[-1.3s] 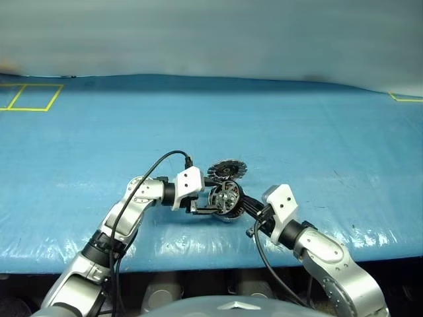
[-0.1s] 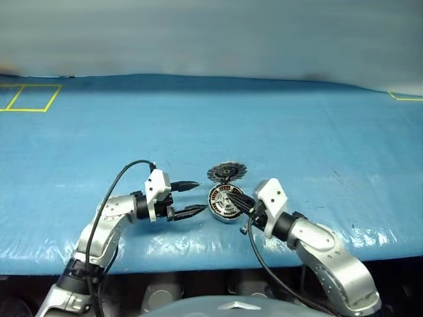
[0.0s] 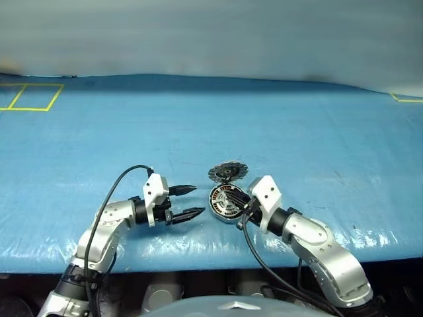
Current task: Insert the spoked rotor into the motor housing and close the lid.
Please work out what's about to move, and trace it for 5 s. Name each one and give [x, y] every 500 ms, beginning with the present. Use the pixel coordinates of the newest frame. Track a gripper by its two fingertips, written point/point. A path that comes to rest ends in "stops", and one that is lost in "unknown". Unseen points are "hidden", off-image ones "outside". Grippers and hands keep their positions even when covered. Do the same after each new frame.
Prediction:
round metal housing lid: [227, 172] [227, 172] [227, 172] [227, 172] [229, 185] [231, 198] [231, 198] [230, 201] stops
left gripper: [197, 188]/[206, 209] [195, 176]/[205, 196] [194, 163]/[204, 183] [196, 137]/[205, 153] [216, 160]/[220, 170] [235, 182]/[235, 187] [239, 195]/[238, 198] [232, 201]/[230, 205] [215, 199]/[215, 202] [202, 211]/[202, 215] [202, 211]/[202, 214]
right gripper: [224, 192]/[226, 190] [224, 195]/[226, 192] [224, 198]/[226, 195] [225, 205]/[226, 202] [242, 207]/[243, 204] [258, 209]/[260, 206] [259, 202]/[261, 199] [247, 195]/[254, 188] [230, 199]/[245, 183] [220, 209]/[237, 185] [217, 206]/[231, 187]

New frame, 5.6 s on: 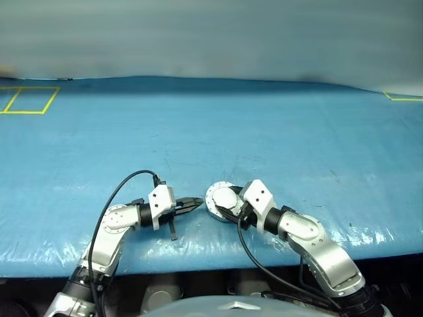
round motor housing: [225, 203] [226, 203] [227, 204] [226, 204] [226, 204] [225, 204] [221, 201] [217, 198] [215, 196] [212, 183] [203, 172]
round metal housing lid: [225, 199] [227, 200] [228, 201] [227, 201] [227, 201] [226, 201] [221, 198] [217, 196] [215, 193] [212, 180] [203, 170]
left gripper: [203, 199]/[204, 201] [210, 196]/[211, 199] [214, 194]/[214, 198] [213, 195]/[213, 198] [213, 195]/[213, 199] [212, 196]/[212, 200] [206, 193]/[206, 197] [191, 177]/[191, 180] [183, 166]/[183, 168] [177, 169]/[175, 175] [172, 172]/[170, 181]
right gripper: [215, 205]/[229, 186] [216, 207]/[232, 186] [223, 198]/[242, 181] [234, 197]/[247, 194] [237, 206]/[240, 214] [235, 203]/[236, 212] [231, 196]/[232, 205] [228, 189]/[230, 200] [228, 185]/[230, 196] [227, 173]/[227, 184] [219, 162]/[219, 173]

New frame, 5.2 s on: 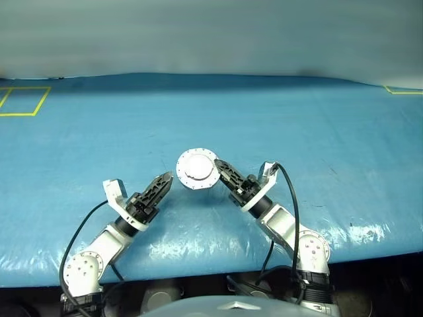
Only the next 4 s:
round motor housing: [198, 170] [196, 174] [193, 174] [192, 171] [173, 160] [155, 153] [144, 151] stops
round metal housing lid: [198, 168] [196, 173] [193, 173] [192, 169] [173, 158] [155, 151] [144, 149] stops
left gripper: [172, 172]/[171, 182] [194, 172]/[190, 182] [196, 172]/[192, 182] [196, 166]/[191, 176] [176, 154]/[175, 164] [161, 146]/[162, 156] [146, 147]/[152, 156] [145, 158]/[159, 162] [144, 168]/[167, 168]
right gripper: [214, 159]/[215, 170] [211, 163]/[212, 174] [208, 163]/[210, 174] [210, 160]/[212, 172] [204, 161]/[208, 172] [204, 166]/[208, 175] [208, 171]/[214, 178] [219, 176]/[231, 177] [229, 181]/[248, 176]

